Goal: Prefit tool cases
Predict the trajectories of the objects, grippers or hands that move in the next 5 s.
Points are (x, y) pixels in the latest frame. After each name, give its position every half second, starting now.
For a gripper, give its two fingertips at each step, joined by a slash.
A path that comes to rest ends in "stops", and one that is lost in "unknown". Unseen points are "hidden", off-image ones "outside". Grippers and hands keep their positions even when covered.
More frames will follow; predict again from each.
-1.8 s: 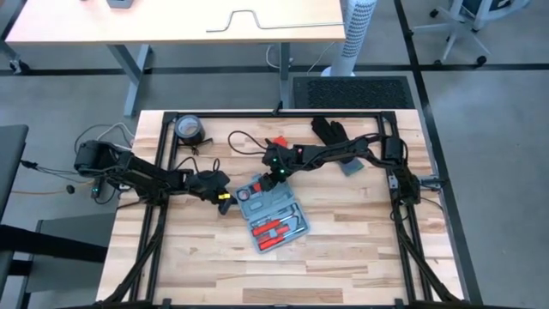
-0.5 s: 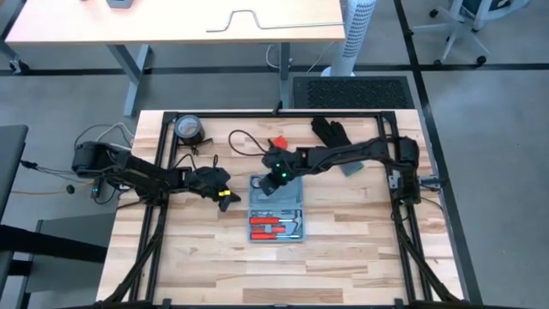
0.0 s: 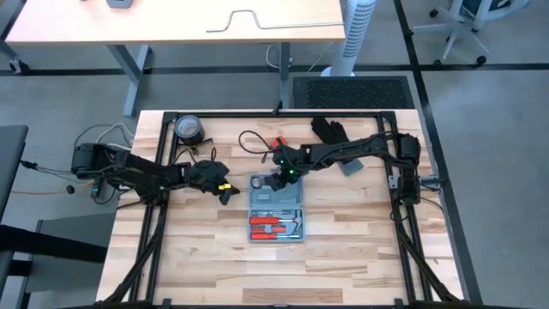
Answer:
blue-grey tool case: (276, 209) (276, 207) (277, 202) (279, 202) (281, 209) (285, 214) (287, 212) (285, 213) stops
hex key set in red holder: hidden hidden hidden (274, 175) (274, 182) hidden hidden (275, 186) (274, 186) stops
small black tape roll: (256, 183) (256, 181) (260, 176) (262, 175) (262, 183) (265, 187) (267, 186) (264, 188) (262, 189) stops
left gripper: (240, 193)/(240, 191) (244, 191)/(244, 188) (247, 194)/(248, 191) (251, 191)/(252, 188) (253, 196)/(254, 193) (255, 201)/(255, 198) stops
right gripper: (267, 185)/(265, 178) (266, 183)/(264, 176) (269, 179)/(268, 172) (275, 179)/(274, 171) (276, 185)/(275, 178) (266, 192)/(265, 185) (273, 189)/(272, 181) stops

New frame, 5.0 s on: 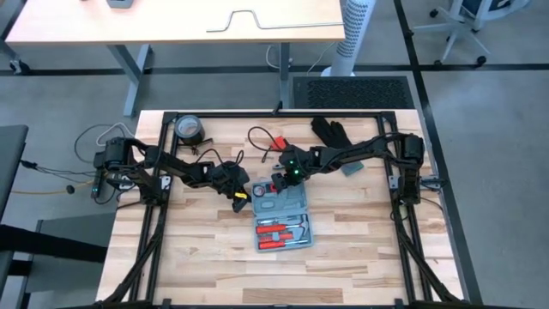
hex key set in red holder: (271, 188) (269, 189) (269, 191) (269, 191) (266, 190) (267, 191) (267, 190) (268, 191) (264, 184) (275, 166) (290, 141)
left gripper: (252, 202)/(252, 199) (251, 203)/(251, 200) (250, 203)/(250, 200) (250, 203)/(250, 200) (250, 203)/(250, 200) (250, 203)/(250, 200) (250, 203)/(250, 200) (249, 203)/(249, 200) (242, 200)/(242, 198) stops
right gripper: (275, 191)/(274, 184) (273, 191)/(271, 185) (273, 192)/(271, 185) (274, 192)/(272, 185) (271, 191)/(269, 184) (272, 191)/(270, 185) (272, 191)/(270, 185) (272, 195)/(269, 186) (268, 187)/(266, 179) (278, 170)/(276, 162) (290, 145)/(288, 136)

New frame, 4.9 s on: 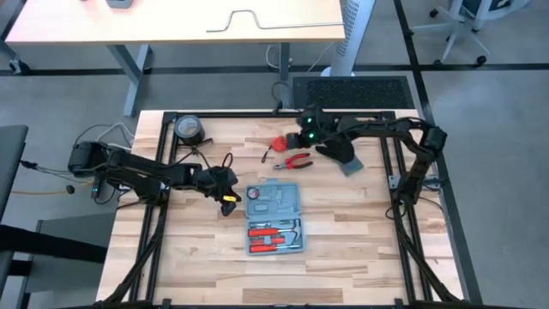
left gripper: (241, 201)/(241, 198) (239, 203)/(239, 198) (237, 206)/(236, 197) (239, 207)/(240, 197) (247, 209)/(251, 194) (250, 205)/(255, 189) stops
right gripper: (289, 145)/(287, 136) (293, 144)/(291, 134) (297, 143)/(294, 131) (293, 154)/(290, 144) (285, 165)/(282, 159) (283, 167)/(280, 161) (284, 162)/(281, 157) stops

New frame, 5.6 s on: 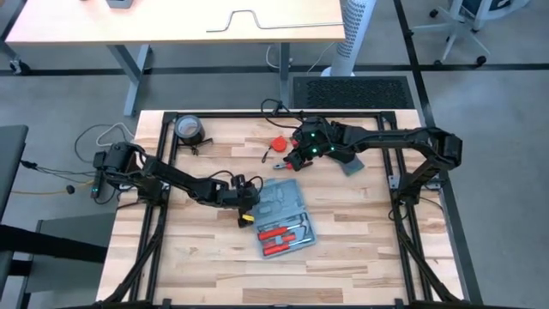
blue-grey tool case: (280, 218) (278, 207) stops
small black tape roll: hidden hidden (250, 183) (242, 166) (233, 149) (234, 152) (235, 158) stops
left gripper: (253, 206)/(255, 195) (250, 195)/(251, 184) (250, 188)/(252, 178) (241, 171)/(244, 161) (233, 154)/(237, 143) (234, 156)/(238, 147) (238, 170)/(240, 154) (250, 199)/(252, 188) (247, 214)/(247, 209) (243, 221)/(243, 216) (240, 226)/(240, 220)
right gripper: (286, 163)/(283, 158) (286, 160)/(283, 155) (287, 165)/(285, 160) (287, 181)/(285, 176) (287, 197)/(285, 192) (287, 197)/(285, 192) (290, 199)/(287, 194) (295, 203)/(292, 198) (301, 221)/(300, 216) (305, 220)/(303, 215) (305, 216)/(304, 211)

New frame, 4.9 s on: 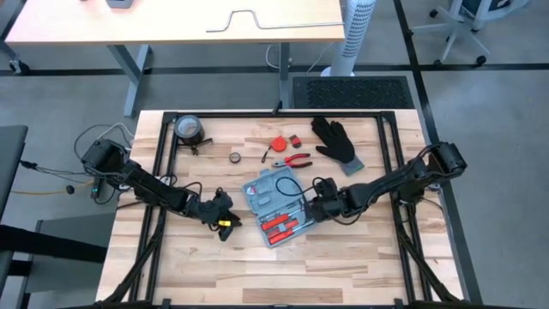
blue-grey tool case: (280, 206) (270, 210) (261, 215) (259, 215) (259, 215) (259, 215) (258, 215) (255, 215) (256, 214) (262, 212) (265, 211)
left gripper: (241, 226)/(240, 220) (238, 225)/(237, 219) (235, 225)/(235, 221) (231, 222)/(230, 217) (233, 224)/(232, 218) (236, 227)/(235, 220) (236, 234)/(236, 228) (233, 237)/(234, 230) (234, 233)/(234, 227) (238, 229)/(239, 222) (242, 228)/(243, 220)
right gripper: (307, 215)/(305, 210) (299, 219)/(297, 214) (291, 221)/(290, 216) (291, 221)/(289, 216) (286, 223)/(284, 218) (284, 225)/(282, 219) (282, 227)/(280, 222) (278, 231)/(276, 226) (278, 232)/(276, 227) (282, 232)/(280, 227) (284, 231)/(282, 226)

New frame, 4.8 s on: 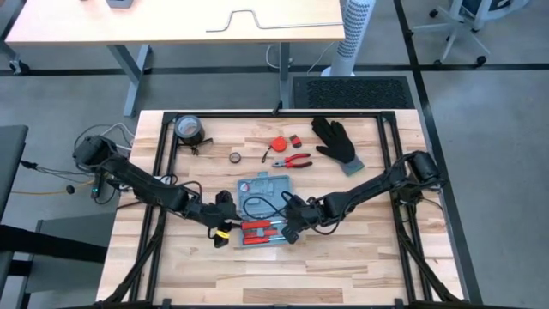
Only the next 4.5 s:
left gripper: (241, 227)/(242, 220) (243, 229)/(244, 221) (245, 232)/(247, 222) (249, 232)/(251, 221) (253, 232)/(256, 221) (257, 230)/(259, 219) (258, 226)/(261, 216) (254, 223)/(256, 213) (249, 222)/(251, 213) (248, 223)/(249, 213)

